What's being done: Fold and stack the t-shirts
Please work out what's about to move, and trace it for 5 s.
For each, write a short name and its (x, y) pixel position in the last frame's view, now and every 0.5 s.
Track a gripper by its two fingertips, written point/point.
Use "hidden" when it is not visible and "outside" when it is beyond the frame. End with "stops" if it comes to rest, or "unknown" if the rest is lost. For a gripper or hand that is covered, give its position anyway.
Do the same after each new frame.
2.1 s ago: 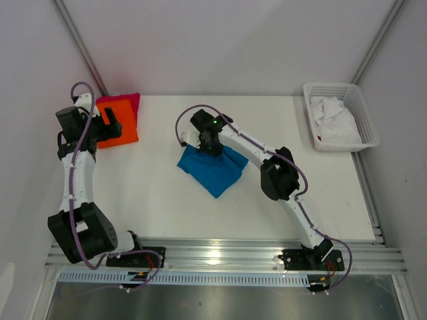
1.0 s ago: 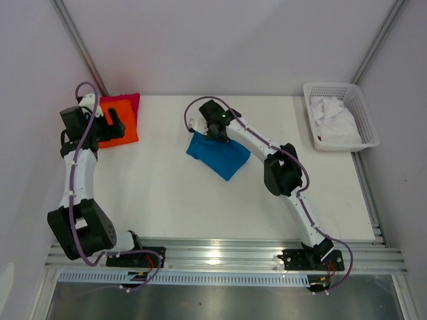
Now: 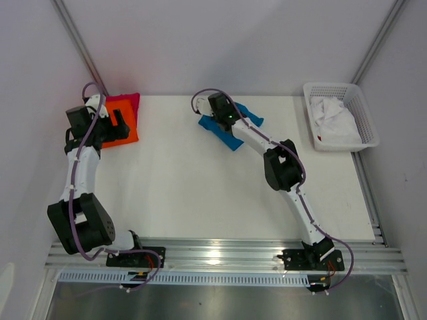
blue t-shirt: (231, 125) (239, 118) (241, 118) (231, 141) (226, 182) (225, 188) (225, 191) (225, 191) (230, 187) (238, 184) (245, 181)
robot's left gripper: (110, 131)/(129, 129) (110, 132)/(130, 129) (113, 132)/(133, 130) (113, 133)/(133, 131) (113, 133)/(133, 133) (115, 134)/(135, 134) (119, 134)/(139, 134) (120, 134)/(140, 134) (122, 133)/(142, 134) (128, 134)/(148, 136) (130, 134)/(149, 136)
robot's right gripper: (233, 108)/(234, 108) (254, 110)/(258, 94) (252, 114)/(257, 97) (233, 145)/(239, 127) (229, 192)/(230, 172) (239, 163)/(246, 142) (229, 191)/(231, 174) (230, 185)/(230, 182) (238, 176)/(238, 176) (254, 175)/(254, 175) (270, 169)/(280, 156)

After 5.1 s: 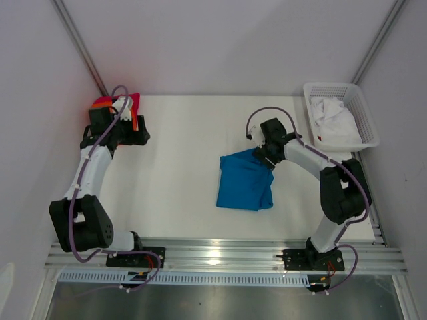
blue t-shirt: (246, 181) (246, 181) (246, 181) (246, 181) (246, 181) (246, 181) (246, 181) (246, 181) (246, 181) (246, 181) (238, 170)
robot's left gripper: (131, 134)/(150, 136) (136, 131)/(156, 136) (133, 127)/(153, 131) (202, 155)/(212, 179) (234, 220)/(228, 243) (259, 215)/(253, 237) (246, 195)/(244, 219) (238, 187)/(236, 210) (238, 196)/(235, 219) (247, 186)/(246, 208) (234, 192)/(234, 192)
robot's right gripper: (271, 165)/(282, 152) (230, 194)/(235, 172) (247, 229)/(245, 207) (267, 137)/(284, 125) (272, 138)/(290, 130) (271, 142)/(288, 134) (268, 143)/(284, 134) (266, 143)/(283, 133) (267, 143)/(283, 133) (268, 142)/(285, 132) (271, 142)/(288, 132)

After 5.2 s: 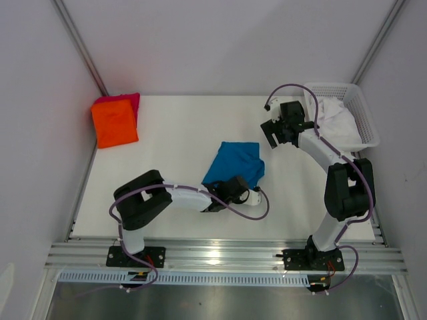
blue t-shirt: (236, 167) (205, 146) (169, 140) (157, 140) (150, 111) (137, 97) (122, 99) (107, 102) (98, 78) (106, 74) (116, 98)
robot's left gripper: (228, 185)/(228, 185) (193, 143)/(193, 143) (163, 151)/(163, 151) (151, 147)/(151, 147) (142, 106)/(142, 106) (129, 88)/(129, 88) (101, 85)/(101, 85) (87, 89)/(87, 89) (84, 56)/(84, 56) (93, 48)/(93, 48) (111, 104)/(111, 104)

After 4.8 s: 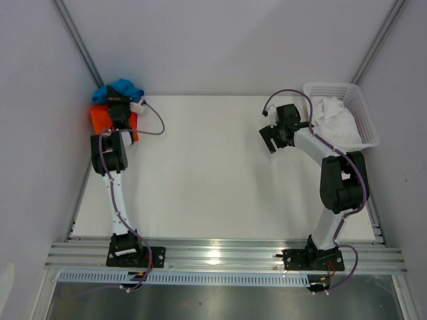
blue t-shirt: (118, 93) (114, 103) (113, 108) (113, 117) (113, 122) stops
robot's left gripper: (109, 86)/(109, 86) (106, 107)/(106, 107) (103, 109)/(103, 109) (103, 124)/(103, 124) (104, 134)/(105, 137) (111, 131)/(120, 150) (114, 111)/(122, 126) (114, 109)/(118, 122) (104, 80)/(121, 91) (142, 123)/(165, 130) (143, 147)/(164, 152)
robot's right gripper: (272, 148)/(288, 139) (273, 148)/(290, 139) (273, 148)/(290, 139) (273, 148)/(290, 139) (273, 148)/(290, 139) (273, 148)/(290, 139) (273, 148)/(290, 139) (274, 147)/(291, 139) (274, 147)/(290, 138) (277, 139)/(295, 132) (274, 133)/(292, 127)

